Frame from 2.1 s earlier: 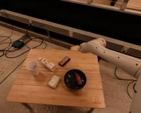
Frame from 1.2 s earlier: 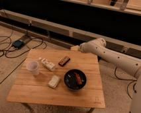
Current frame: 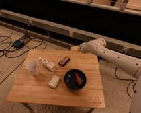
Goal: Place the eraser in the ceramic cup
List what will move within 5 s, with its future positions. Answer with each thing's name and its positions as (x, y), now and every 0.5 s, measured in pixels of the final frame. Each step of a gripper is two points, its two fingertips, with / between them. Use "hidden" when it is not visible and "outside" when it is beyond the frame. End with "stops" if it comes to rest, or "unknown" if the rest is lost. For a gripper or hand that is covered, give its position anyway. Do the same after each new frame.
black eraser with orange label: (64, 61) (64, 61) (64, 61) (64, 61) (64, 61) (64, 61) (64, 61) (65, 61) (64, 59) (63, 54) (56, 53)
robot's right gripper: (83, 53)/(71, 52) (82, 53)/(69, 53) (77, 54)/(65, 55) (72, 56)/(60, 58) (71, 58)/(60, 60) (70, 60)/(59, 62) (70, 62)/(59, 64) (68, 63)/(60, 64) (65, 61)/(62, 61) (63, 57)/(60, 57) (56, 54)/(54, 54)

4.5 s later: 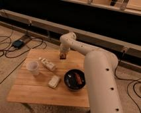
black eraser with orange label: (63, 54) (56, 53) (49, 51) (41, 51) (35, 52) (31, 54) (28, 56) (25, 58) (23, 58) (25, 58) (27, 57)
robot's right gripper: (63, 57)/(60, 57) (56, 54)/(54, 54) (50, 54)/(48, 54) (41, 56)/(39, 56) (35, 57)/(33, 58) (32, 58)/(30, 59) (29, 60)/(27, 62) (25, 62)/(23, 64) (24, 62)/(22, 64) (25, 62)/(23, 63) (28, 60)/(23, 64)

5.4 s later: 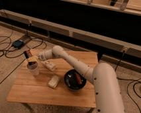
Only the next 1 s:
black eraser with orange label: (30, 58) (30, 63) (32, 66)

